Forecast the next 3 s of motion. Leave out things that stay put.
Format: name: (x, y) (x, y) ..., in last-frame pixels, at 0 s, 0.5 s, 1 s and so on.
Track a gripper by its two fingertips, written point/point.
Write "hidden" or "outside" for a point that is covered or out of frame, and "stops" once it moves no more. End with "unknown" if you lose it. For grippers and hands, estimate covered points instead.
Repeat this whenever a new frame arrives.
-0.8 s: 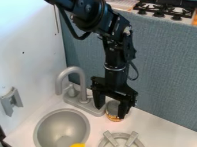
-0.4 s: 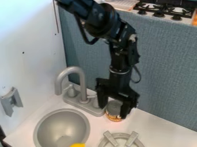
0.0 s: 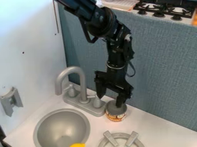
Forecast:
tin can with orange label: (116, 111) (116, 111) (116, 111) (116, 111) (116, 111) (123, 116) (131, 121)
black robot gripper: (100, 99)/(119, 107) (97, 96)/(113, 104) (98, 96)/(112, 104) (101, 101)/(115, 109) (103, 104)/(117, 113) (110, 110)/(125, 117) (118, 115)/(132, 120)

